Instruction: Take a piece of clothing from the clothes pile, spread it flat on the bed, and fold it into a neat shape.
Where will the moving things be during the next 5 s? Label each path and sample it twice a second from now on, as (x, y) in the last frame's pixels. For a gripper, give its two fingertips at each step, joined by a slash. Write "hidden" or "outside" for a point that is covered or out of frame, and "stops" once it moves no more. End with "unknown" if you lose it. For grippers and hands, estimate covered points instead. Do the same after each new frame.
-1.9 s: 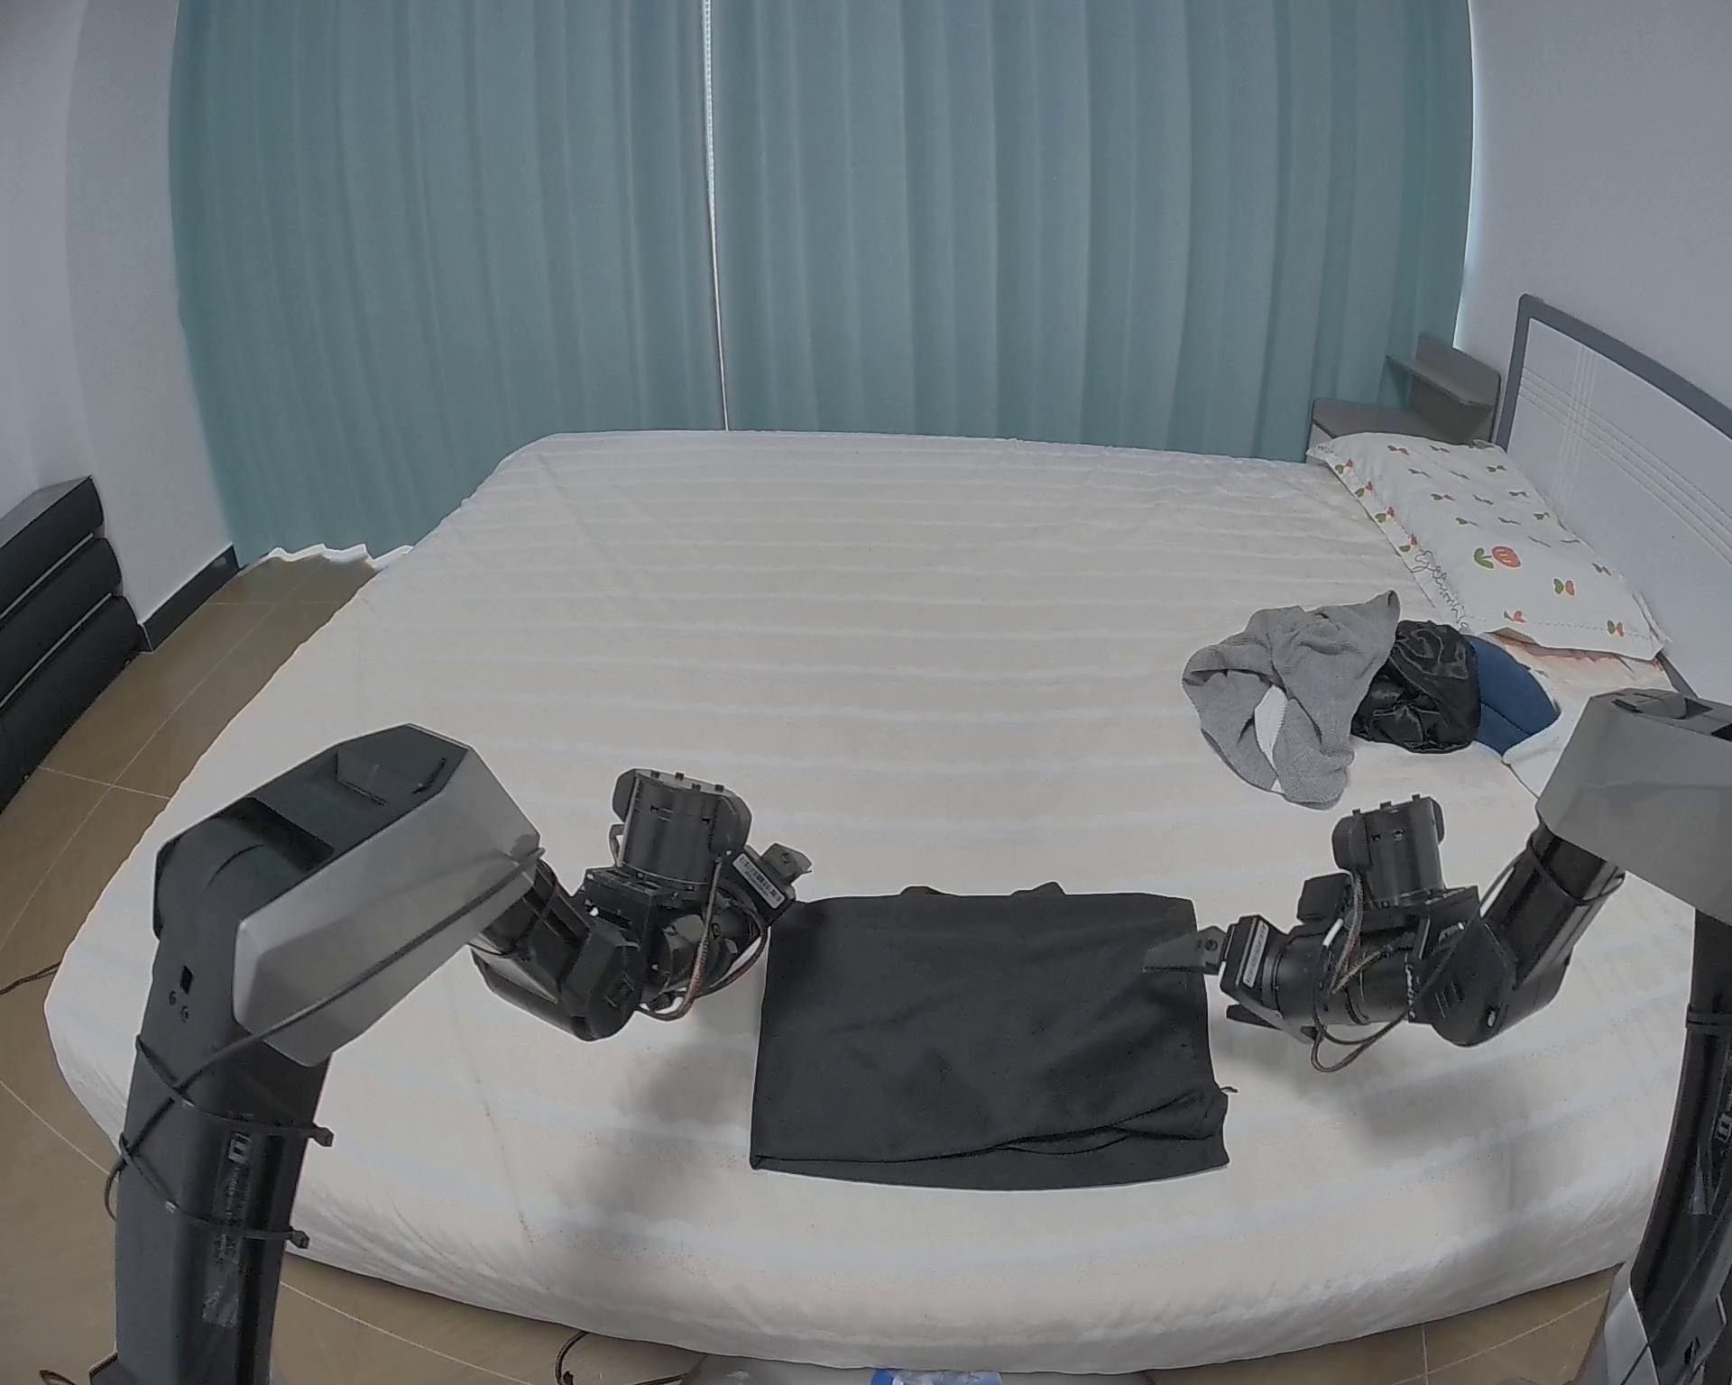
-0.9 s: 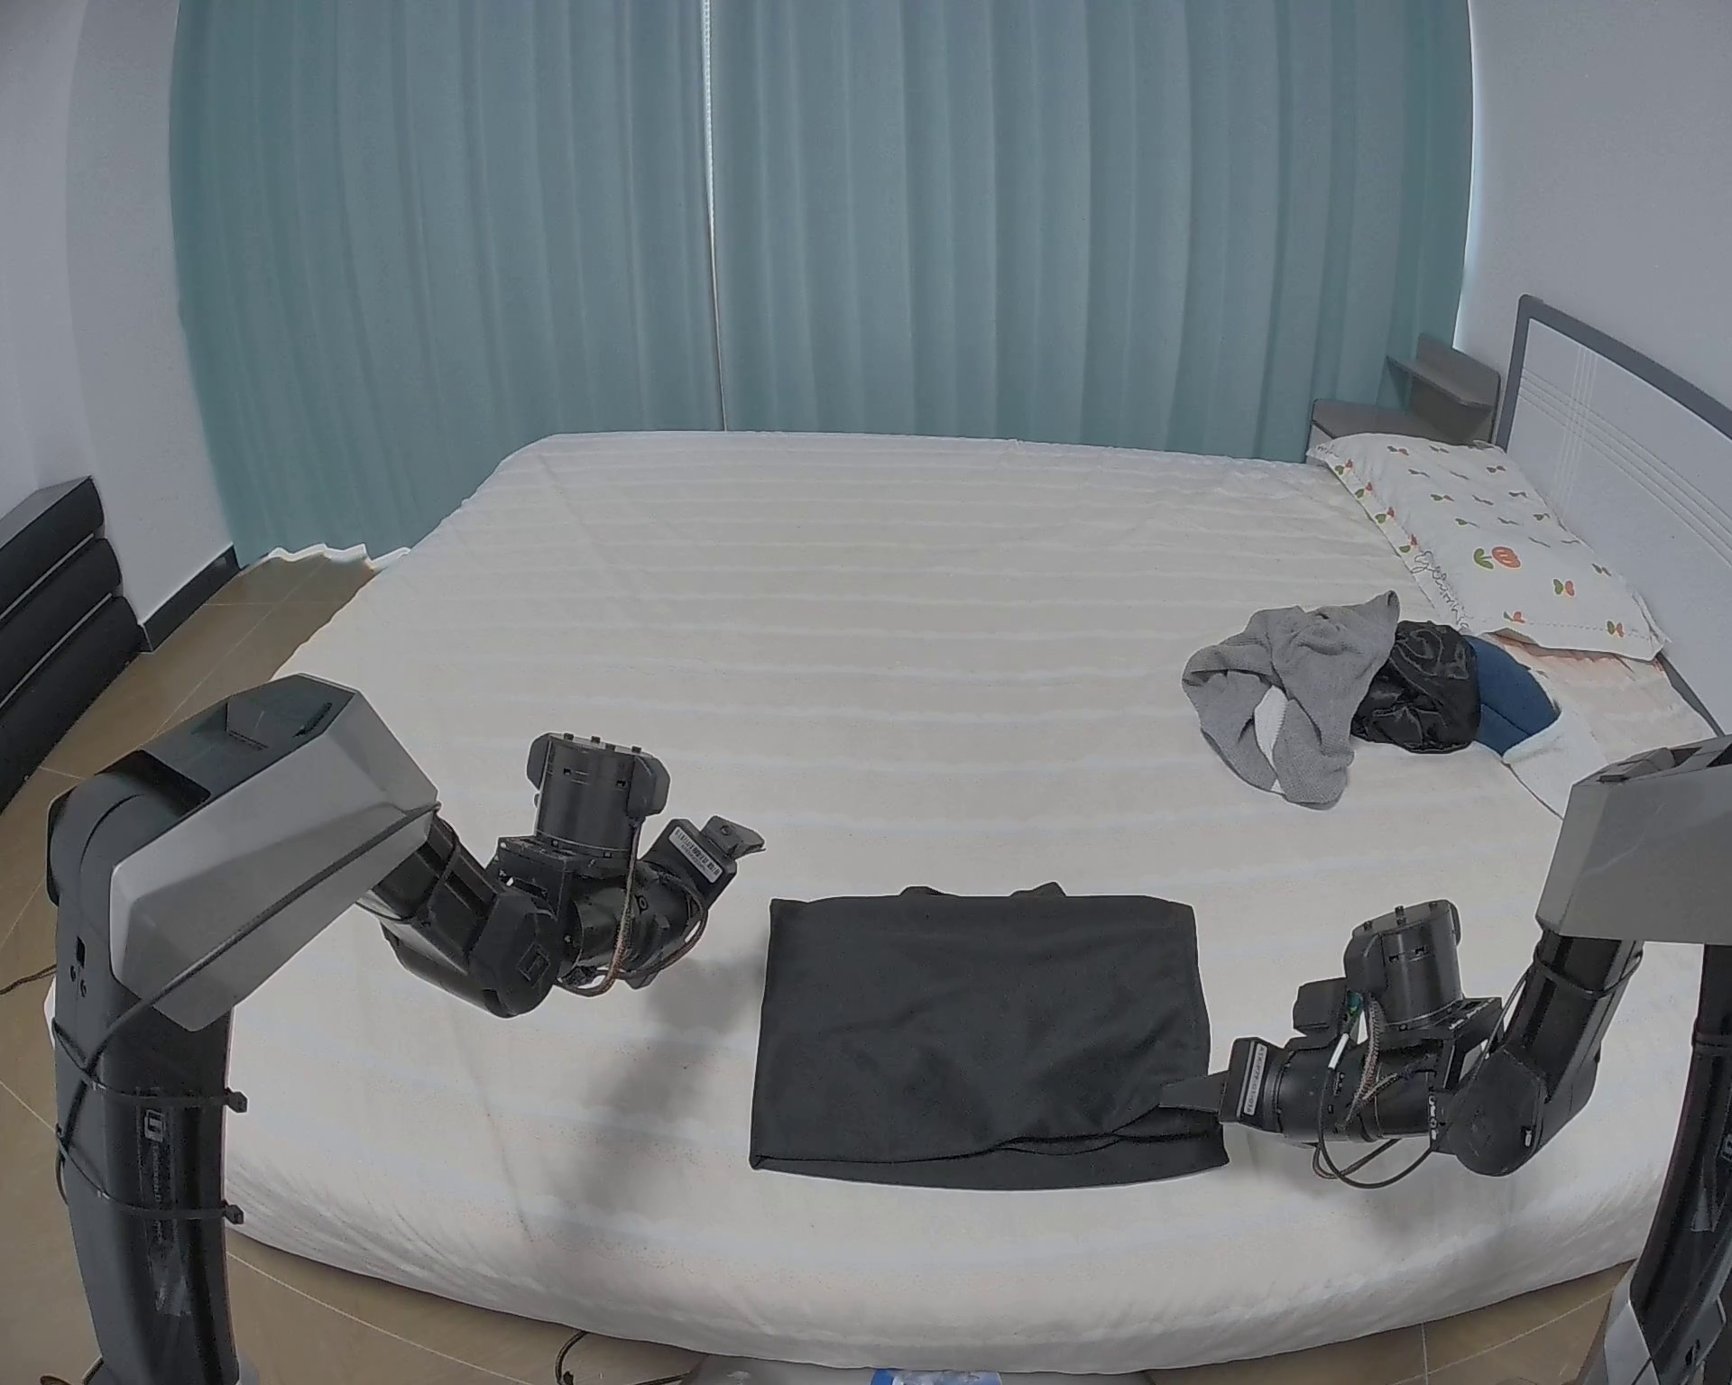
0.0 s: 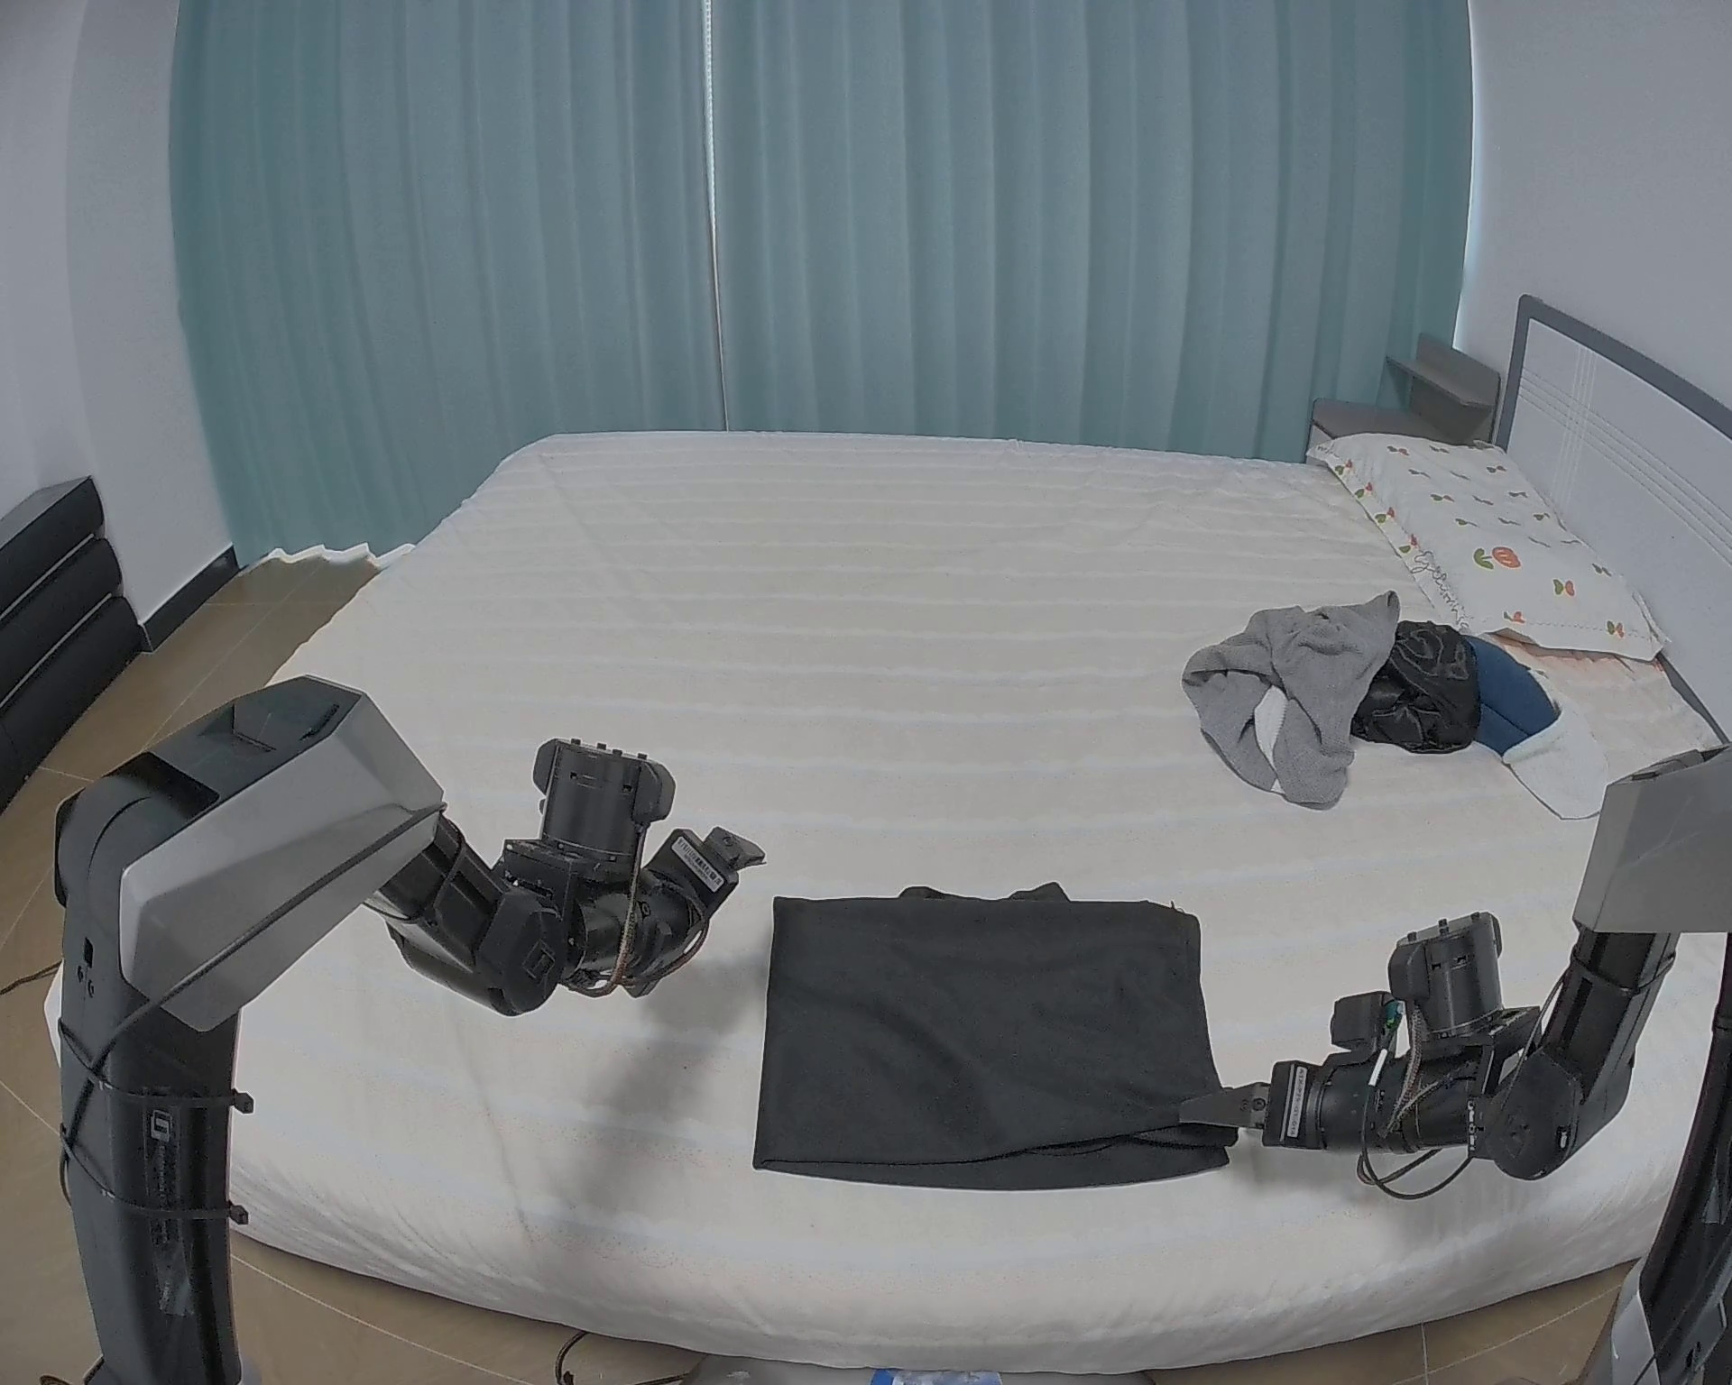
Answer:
black folded garment: (988, 1039) (990, 1039) (992, 1037) (993, 1036) (993, 1036) (992, 1036) (989, 1036) (986, 1036) (983, 1026) (980, 1009) (966, 998)
robot's left gripper: (681, 951)/(757, 860) (682, 954)/(759, 863) (684, 955)/(760, 865) (684, 957)/(761, 868) (692, 970)/(777, 889) (742, 1005)/(846, 954) (775, 1023)/(871, 983) (801, 1006)/(808, 1002) (783, 1000)/(790, 996) (780, 994)/(786, 990) (763, 955)/(768, 951)
robot's right gripper: (1183, 1090)/(1257, 1103) (1144, 895)/(1218, 942) (1157, 900)/(1168, 910) (1171, 894)/(1175, 898) (1164, 867)/(1228, 929) (1214, 922)/(1267, 989) (1207, 955)/(1261, 1020) (1215, 956)/(1268, 1023) stops

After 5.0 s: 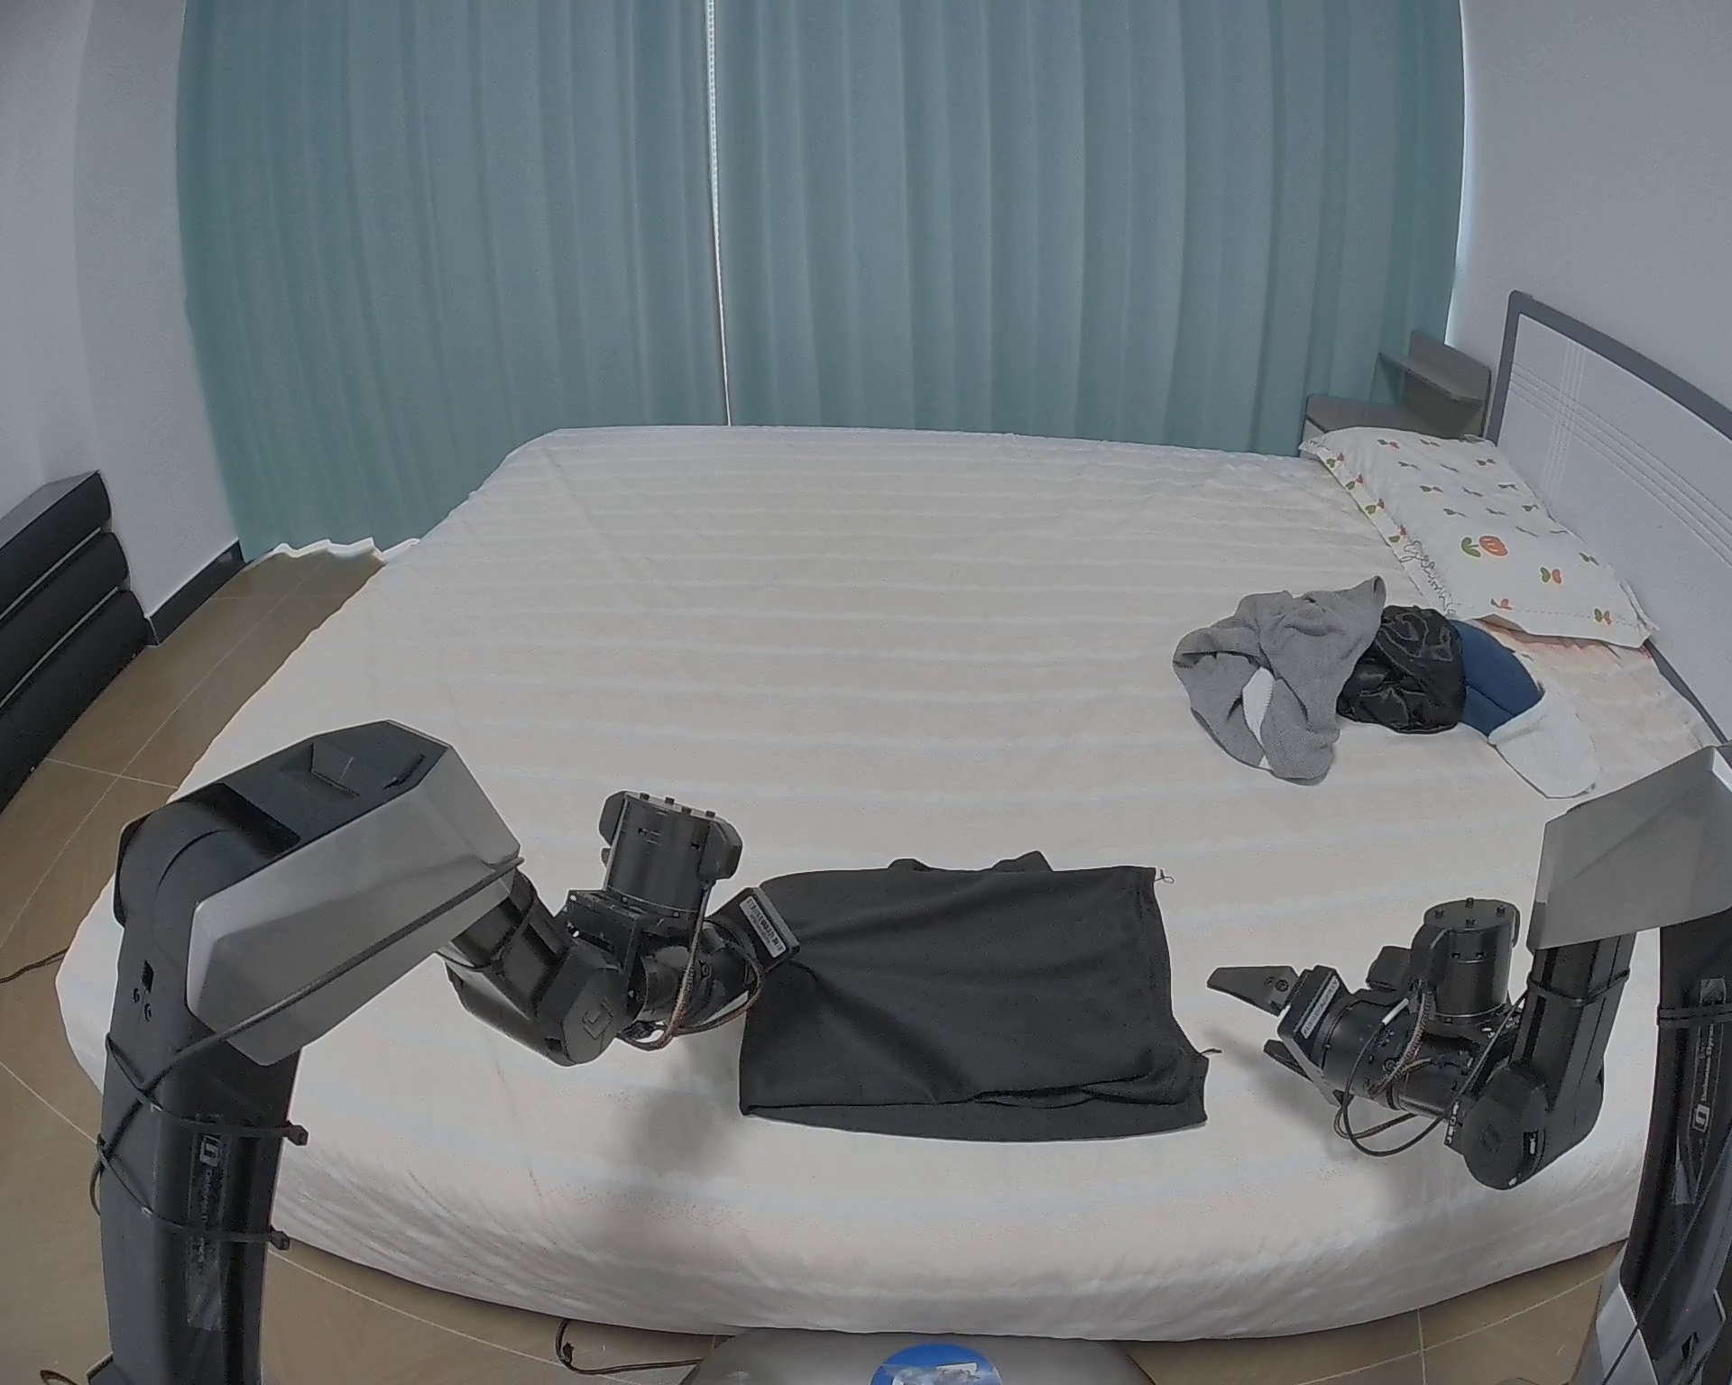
robot's left gripper: (763, 955)/(768, 951) (759, 962)/(764, 958) (754, 967)/(760, 963) (748, 970)/(754, 966) (745, 968)/(751, 963) (751, 967)/(757, 962) (738, 982)/(778, 951) (705, 991)/(794, 914) (642, 970)/(732, 881) (462, 877)/(562, 773) (199, 875)/(280, 779)
robot's right gripper: (1218, 966)/(1271, 1034) (1220, 964)/(1272, 1031) (1221, 968)/(1272, 1035) (1221, 969)/(1273, 1035) (1220, 969)/(1272, 1036) (1183, 975)/(1238, 1038) (1176, 982)/(1233, 1044) (1183, 988)/(1240, 1050) (1178, 992)/(1237, 1052) (1279, 949)/(1353, 995) (1464, 940)/(1541, 958)

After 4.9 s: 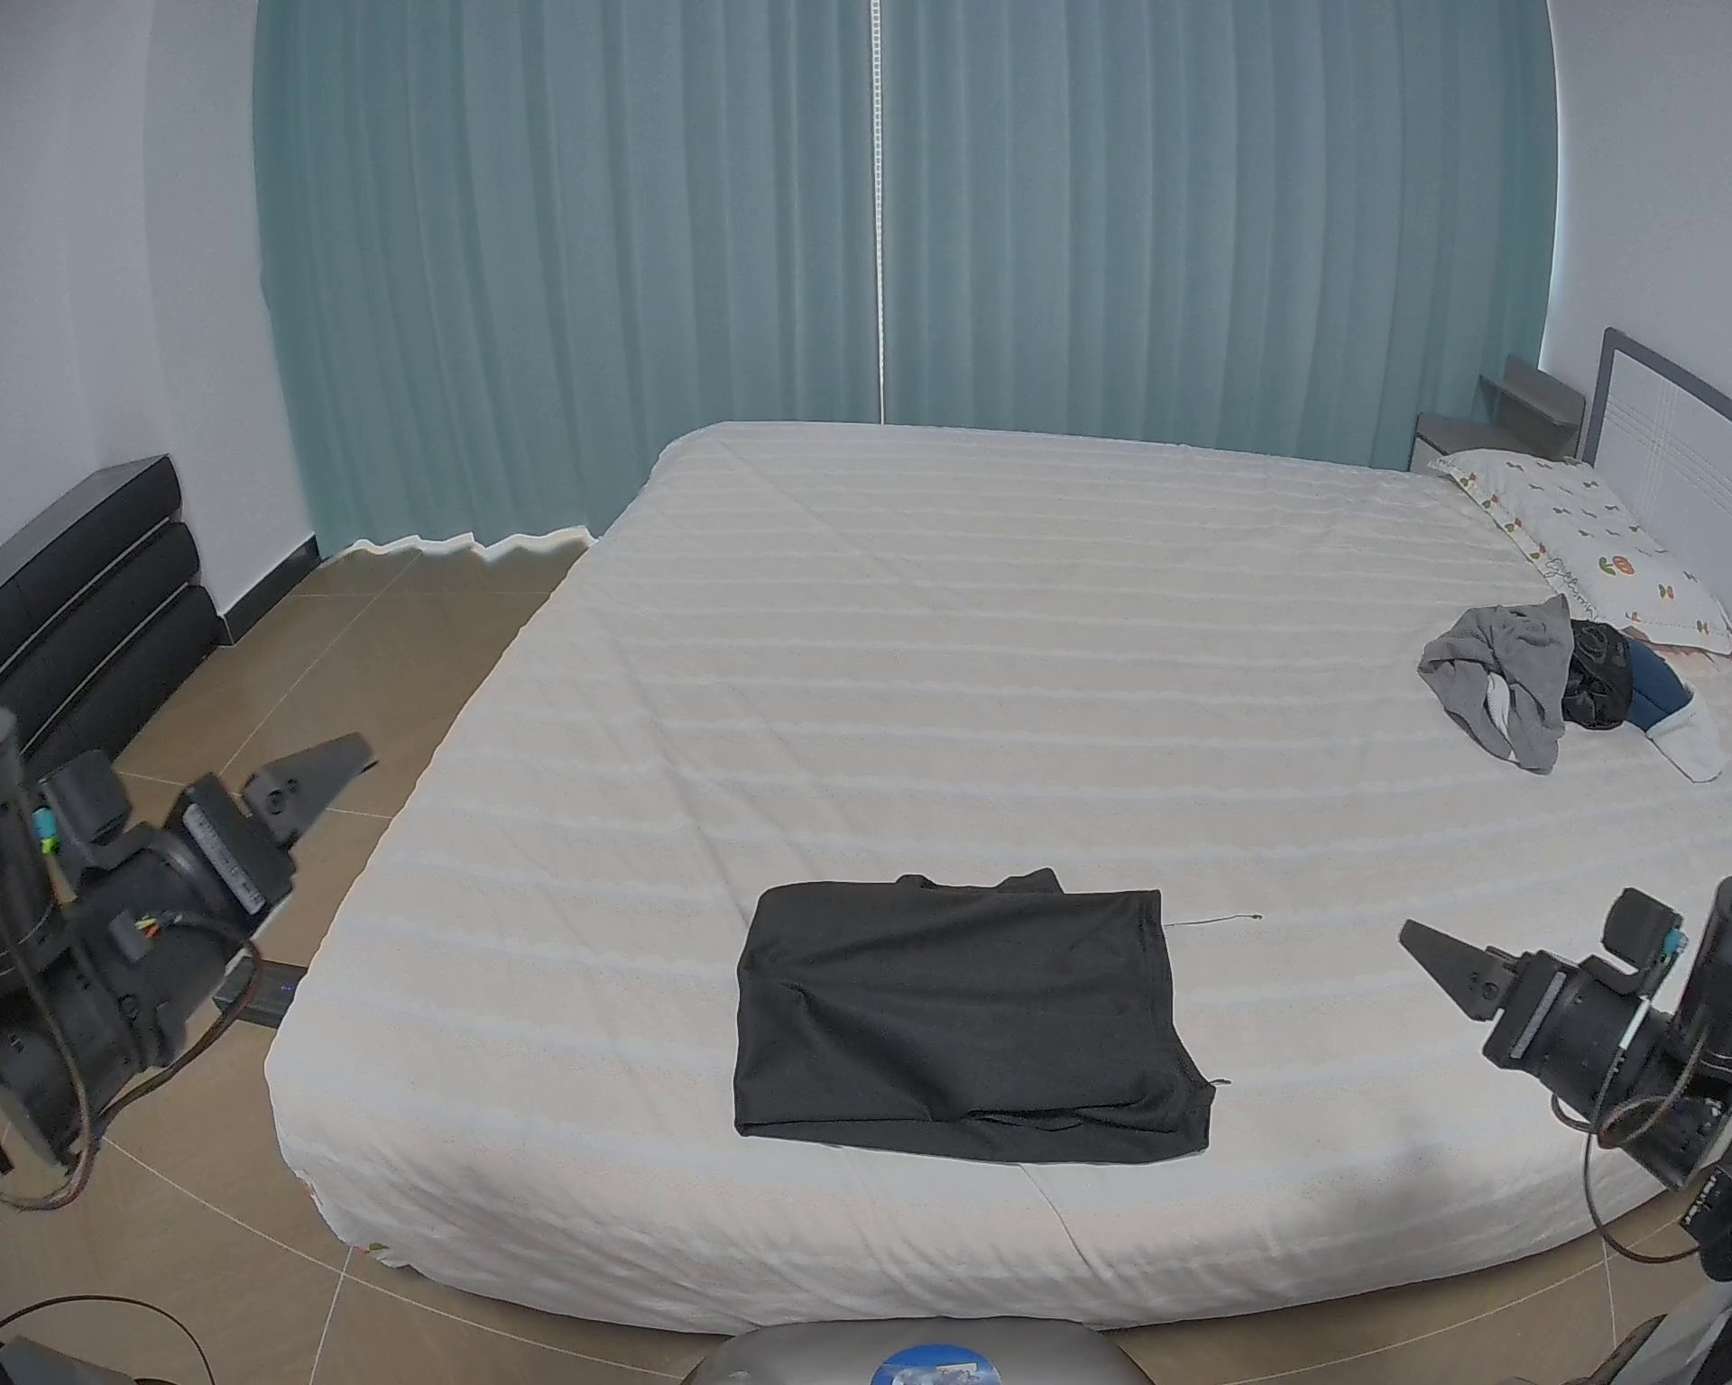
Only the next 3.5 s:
robot's left gripper: (249, 864)/(335, 761) (14, 937)/(88, 895) outside outside outside/(60, 1111) (52, 1132)/(162, 1183) (80, 1153)/(199, 1215) (81, 1153)/(198, 1214)
robot's right gripper: (1432, 921)/(1509, 947) (1588, 1041)/(1657, 1027) (1700, 1105)/outside outside (1670, 1121)/outside (1661, 1128)/outside (1625, 1166)/(1718, 1101) (1617, 1175)/(1711, 1103)

